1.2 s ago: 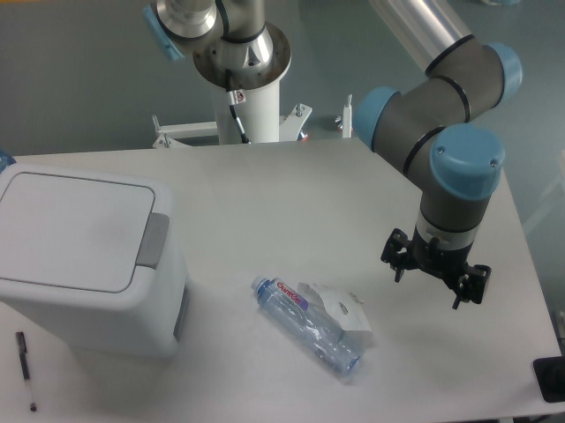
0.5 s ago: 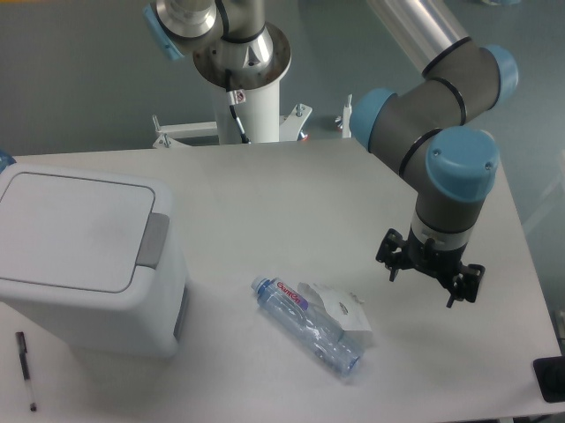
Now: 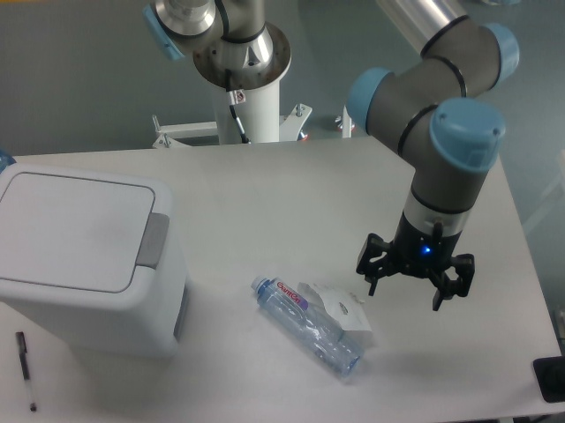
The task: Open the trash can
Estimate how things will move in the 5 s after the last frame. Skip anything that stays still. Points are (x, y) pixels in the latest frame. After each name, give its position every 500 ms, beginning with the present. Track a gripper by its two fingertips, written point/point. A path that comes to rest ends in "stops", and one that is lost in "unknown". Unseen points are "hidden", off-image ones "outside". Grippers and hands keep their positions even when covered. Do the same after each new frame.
white trash can lid: (74, 231) (74, 231) (74, 231) (74, 231) (74, 231) (74, 231) (74, 231) (72, 229) (50, 215) (28, 201) (12, 195)
gripper: (433, 304)/(375, 292) (374, 306)/(309, 287) (289, 308)/(223, 282) (240, 270)/(176, 242) (235, 267)/(172, 241) (224, 270)/(162, 243) (225, 272)/(163, 245) stops

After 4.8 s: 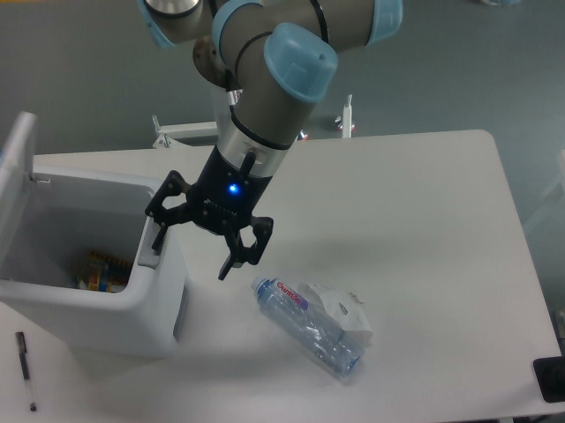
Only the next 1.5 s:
white trash can lid: (13, 192) (10, 202) stops
gripper: (220, 274)/(160, 246) (222, 277)/(161, 249) (334, 287)/(272, 271) (448, 293)/(387, 284)

